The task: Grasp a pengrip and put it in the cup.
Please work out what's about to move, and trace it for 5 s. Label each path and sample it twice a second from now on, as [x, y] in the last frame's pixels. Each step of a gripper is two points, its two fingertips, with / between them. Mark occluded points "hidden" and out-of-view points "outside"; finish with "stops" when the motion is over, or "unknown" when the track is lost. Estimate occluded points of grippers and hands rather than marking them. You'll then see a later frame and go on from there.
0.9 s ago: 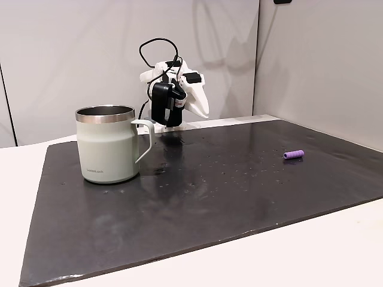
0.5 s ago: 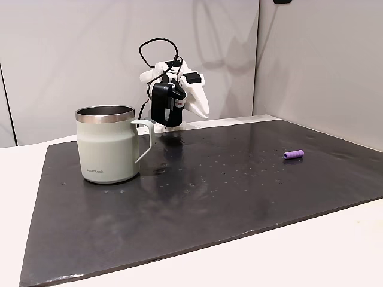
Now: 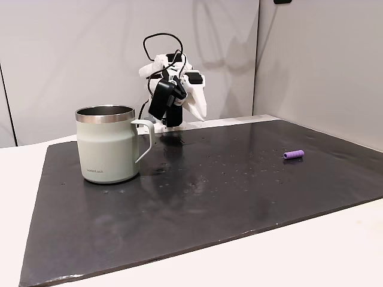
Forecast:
purple pen grip: [294, 155] [294, 155] [294, 155] [294, 155] [294, 155] [293, 155] [293, 154] [299, 107] [246, 80] [177, 60] [124, 69]
white robot gripper: [205, 118]/[202, 120] [226, 85]/[223, 87] [257, 88]/[246, 92] [284, 115]/[269, 117] [300, 141]/[283, 141] [299, 158]/[283, 155] [293, 157]/[286, 155] [297, 108]/[291, 108] [242, 80]/[238, 80] [171, 59]/[171, 60] [117, 68]/[118, 68]

